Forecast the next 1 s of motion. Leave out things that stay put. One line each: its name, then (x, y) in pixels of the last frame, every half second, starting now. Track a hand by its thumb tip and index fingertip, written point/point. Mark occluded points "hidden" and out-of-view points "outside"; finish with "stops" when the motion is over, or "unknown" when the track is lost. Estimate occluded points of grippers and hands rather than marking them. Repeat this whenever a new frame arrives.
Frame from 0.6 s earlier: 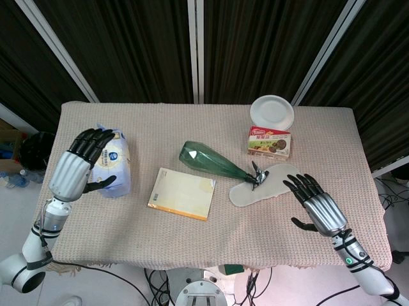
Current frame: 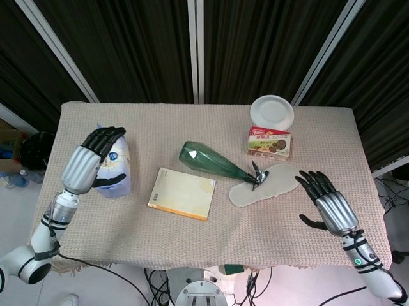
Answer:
left hand: (125, 175)/(125, 131) (149, 185)/(163, 157) (178, 205)/(214, 187)
right hand: (300, 215)/(295, 177) (313, 219)/(313, 180) (321, 221)/(323, 180)

